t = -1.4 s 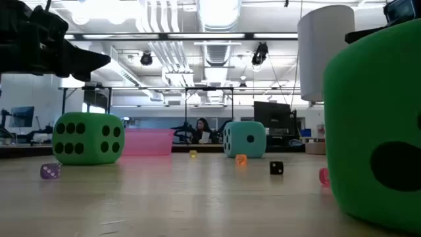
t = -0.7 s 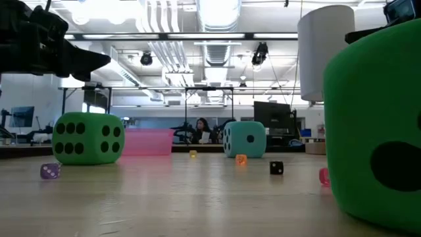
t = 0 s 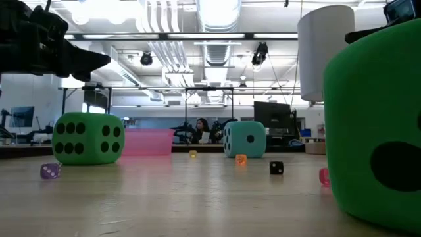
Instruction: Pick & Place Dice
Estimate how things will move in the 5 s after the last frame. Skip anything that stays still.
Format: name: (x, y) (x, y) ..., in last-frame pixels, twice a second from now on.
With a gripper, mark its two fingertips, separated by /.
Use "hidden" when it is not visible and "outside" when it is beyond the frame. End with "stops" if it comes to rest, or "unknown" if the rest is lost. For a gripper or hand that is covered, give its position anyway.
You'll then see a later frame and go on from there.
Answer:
robot's left gripper: (111, 60)/(110, 59) (111, 60)/(110, 59) (111, 60)/(110, 59) (111, 60)/(110, 59) (111, 61)/(110, 60) (111, 61)/(110, 60) (110, 52)/(109, 51) (102, 16)/(101, 14) (113, 6)/(111, 4) (113, 2)/outside (102, 26)/(100, 22)
robot's right gripper: (346, 39)/(346, 39) (346, 39)/(346, 39) (346, 39)/(346, 39) outside outside outside outside outside outside outside outside

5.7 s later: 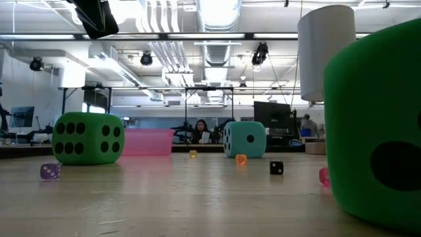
robot's left gripper: (102, 30)/(100, 26) (101, 30)/(99, 26) (98, 31)/(96, 27) (93, 60)/(78, 44) (108, 91)/(82, 74) (110, 109)/(83, 98) (107, 115)/(79, 104) (108, 114)/(78, 105) (110, 112)/(80, 103) (107, 117)/(78, 108) (105, 120)/(75, 112)

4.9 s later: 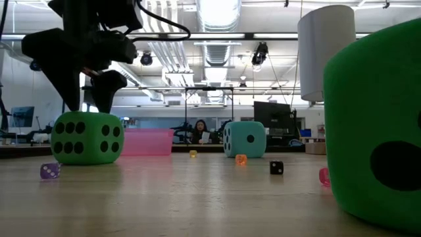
large green foam die: (87, 138) (87, 138) (86, 138) (86, 138) (86, 138) (85, 138) (76, 114) (85, 104) (95, 95) (101, 94) (104, 107)
robot's left gripper: (105, 119)/(75, 110) (104, 120)/(74, 112) (102, 127)/(72, 120) (98, 135)/(68, 130) (96, 137)/(68, 132) (92, 137)/(72, 130) (91, 113)/(73, 101) (100, 85)/(90, 74) (102, 82)/(97, 75) (99, 93)/(106, 90) (101, 116)/(124, 110)

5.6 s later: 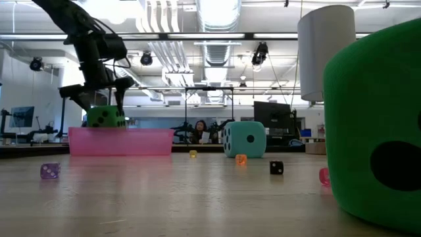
large green foam die: (107, 122) (101, 128) (99, 131) (99, 131) (99, 130) (102, 130) (104, 130) stops
robot's left gripper: (93, 117)/(121, 113) (81, 126)/(112, 123) (86, 125)/(116, 121) (89, 125)/(116, 121) (87, 125)/(116, 121) (90, 124)/(118, 120) (90, 124)/(119, 119) stops
robot's right gripper: outside outside outside outside outside outside outside outside outside outside (182, 13)/(182, 13)

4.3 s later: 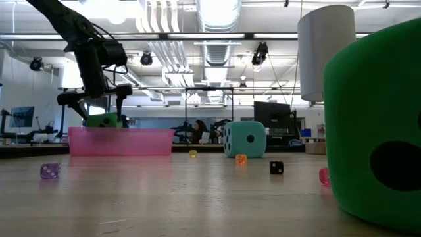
robot's right gripper: outside (201, 3)/(201, 3) (150, 32)/(150, 32) (121, 59)/(121, 59) (113, 78)/(113, 78) (118, 75)/(118, 75) (125, 42)/(125, 42) (129, 13)/(129, 13) (132, 2)/(132, 2) outside outside

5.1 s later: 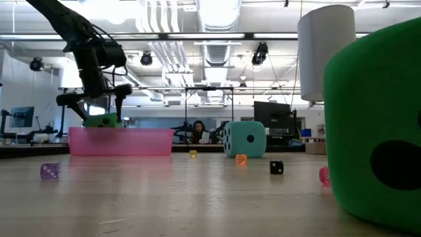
large green foam die: (103, 130) (103, 130) (103, 130) (103, 130) (102, 130) (101, 130) (99, 131) (98, 131) stops
robot's left gripper: (90, 125)/(119, 120) (90, 125)/(119, 120) (90, 125)/(119, 120) (90, 125)/(119, 120) (90, 125)/(119, 120) (88, 126)/(117, 121) (88, 126)/(114, 122) (84, 126)/(112, 123) (85, 126)/(111, 122) (83, 127)/(110, 123) (87, 126)/(115, 120)

